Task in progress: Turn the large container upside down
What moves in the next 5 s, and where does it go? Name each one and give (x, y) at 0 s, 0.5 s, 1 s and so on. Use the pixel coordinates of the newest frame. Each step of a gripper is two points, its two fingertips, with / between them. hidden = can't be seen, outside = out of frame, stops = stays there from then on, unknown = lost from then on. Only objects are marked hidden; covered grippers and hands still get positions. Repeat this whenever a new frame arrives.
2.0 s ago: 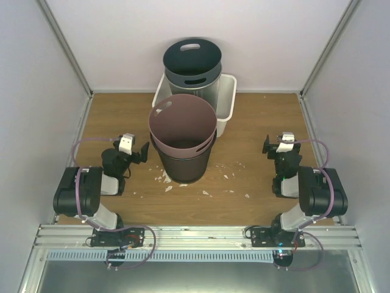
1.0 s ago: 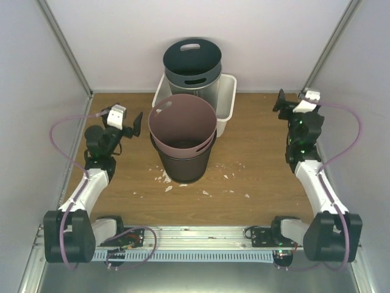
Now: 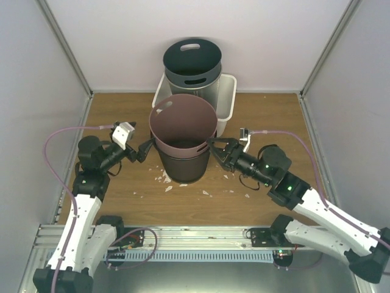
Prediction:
pink plastic bin: (183, 135) (187, 132) (189, 130) (190, 128) (187, 123) (189, 117) (195, 119) (200, 121) (200, 108) (203, 90) (205, 72)
black mesh wastebasket: (183, 146) (186, 143) (188, 141) (190, 139) (189, 134) (194, 129) (199, 133) (201, 136) (201, 137) (205, 135) (209, 133)
robot's left gripper: (135, 123)/(154, 139) (147, 125)/(164, 141) (149, 125)/(166, 142) (155, 125)/(172, 143) (154, 121)/(172, 139) (158, 123)/(175, 141) stops
robot's right gripper: (209, 139)/(211, 149) (202, 131)/(205, 143) (201, 126)/(204, 138) (208, 116)/(209, 129) (199, 108)/(199, 116) (197, 107)/(197, 110) (198, 105)/(197, 113) (208, 112)/(205, 115) (204, 101)/(203, 101) (209, 97)/(208, 97) (210, 93)/(209, 91)

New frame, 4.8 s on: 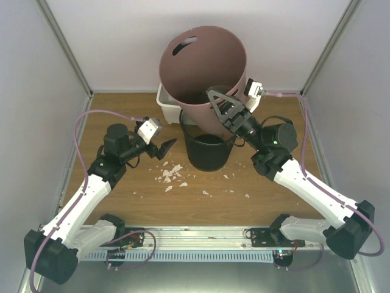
pink plastic bin: (204, 79) (205, 61) (229, 43) (293, 49) (311, 71) (324, 88) (315, 86) (317, 91) (313, 95) (306, 95) (300, 92)
robot's left gripper: (158, 121)/(175, 140) (158, 120)/(175, 139) (158, 117)/(175, 136) (159, 116)/(176, 135) (159, 116)/(176, 135) (159, 116)/(176, 135) (155, 107)/(174, 127) (152, 107)/(171, 128) (150, 108)/(168, 128) stops
robot's right gripper: (210, 92)/(209, 90) (213, 86)/(212, 84) (222, 76)/(224, 72) (249, 66)/(254, 64) (249, 77)/(255, 76) (265, 87)/(270, 87) (262, 96)/(266, 95) (273, 110)/(277, 109) (270, 121)/(273, 120) (267, 125)/(270, 123) (263, 125)/(268, 121)

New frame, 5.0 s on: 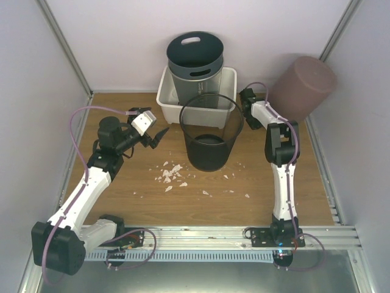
robot's left gripper: (150, 109)/(167, 128) (150, 109)/(167, 128) (150, 109)/(167, 128) (150, 110)/(168, 128) (150, 110)/(168, 128) (151, 110)/(168, 129) (151, 110)/(168, 128) (152, 109)/(169, 128) (151, 98)/(165, 125) (166, 93)/(174, 126) (219, 141)/(210, 167)
robot's right gripper: (263, 125)/(268, 121) (253, 127)/(266, 119) (248, 130)/(263, 120) (254, 129)/(268, 119) (245, 139)/(260, 130) (265, 139)/(285, 136) (274, 138)/(294, 135) (272, 131)/(290, 127) (268, 114)/(288, 110) (266, 104)/(291, 102) (266, 114)/(290, 113)

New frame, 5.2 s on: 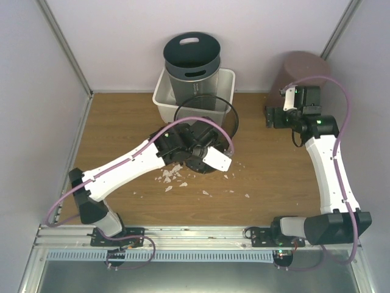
black mesh wastebasket: (206, 134) (206, 134) (206, 134) (206, 134) (207, 134) (209, 134) (214, 133) (233, 123) (241, 119) (253, 108) (265, 126)
robot's left gripper: (216, 139)/(206, 163) (210, 136)/(204, 153) (202, 144)/(198, 154) (199, 145)/(196, 153) (199, 144)/(196, 151) (198, 149)/(196, 153) (201, 152)/(200, 154) (211, 143)/(212, 146) (214, 133)/(215, 135) (223, 115)/(223, 115) (233, 120)/(233, 120)
robot's right gripper: (267, 115)/(292, 113) (265, 120)/(289, 118) (265, 120)/(290, 118) (265, 120)/(289, 119) (264, 121)/(289, 119) (264, 121)/(290, 119) (266, 120)/(292, 118) (288, 100)/(319, 102) (300, 92)/(333, 99) (309, 84)/(342, 96) (309, 89)/(338, 105)

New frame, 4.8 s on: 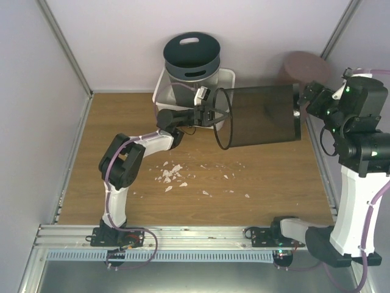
black mesh wastebasket: (257, 117) (281, 144) (290, 148) (289, 133) (290, 132) (291, 134) (291, 134) (296, 144) (298, 148) (298, 150) (297, 151)
robot's left gripper: (228, 115)/(228, 115) (251, 137)/(250, 136) (262, 141)/(262, 140) (262, 126)/(261, 125) (263, 126)/(263, 125) (265, 129)/(264, 128) (265, 130)/(264, 129) (271, 137)/(270, 137) (274, 145)/(274, 144) (273, 146)/(273, 145) (272, 147)/(271, 146)
robot's right gripper: (307, 85)/(337, 100) (308, 95)/(337, 110) (305, 94)/(334, 109) (302, 94)/(330, 108) (302, 91)/(331, 106) (302, 91)/(330, 106) (298, 91)/(326, 105) (298, 91)/(326, 105) (297, 97)/(326, 110) (296, 98)/(324, 111) (293, 103)/(321, 116)

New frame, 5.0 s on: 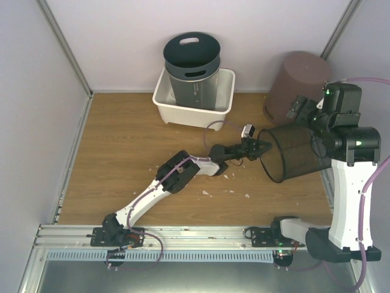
black mesh wastebasket: (297, 151) (295, 152) (291, 153) (284, 153) (276, 153) (267, 152) (268, 149) (267, 145) (267, 145) (266, 142) (262, 134)
robot's left gripper: (272, 147)/(271, 146) (269, 148)/(268, 146) (265, 159)/(263, 155) (254, 165)/(253, 159) (245, 172)/(245, 165) (234, 170)/(236, 164) (236, 173)/(241, 168) (233, 169)/(242, 167) (217, 156)/(228, 158) (193, 102)/(207, 113) (174, 52)/(194, 73)
robot's right gripper: (293, 103)/(321, 116) (291, 105)/(319, 118) (289, 106)/(316, 119) (286, 109)/(312, 122) (282, 116)/(307, 128) (273, 128)/(296, 138) (270, 128)/(293, 136) (267, 130)/(289, 138) (283, 116)/(309, 124) (269, 161)/(292, 170) (260, 164)/(282, 171)

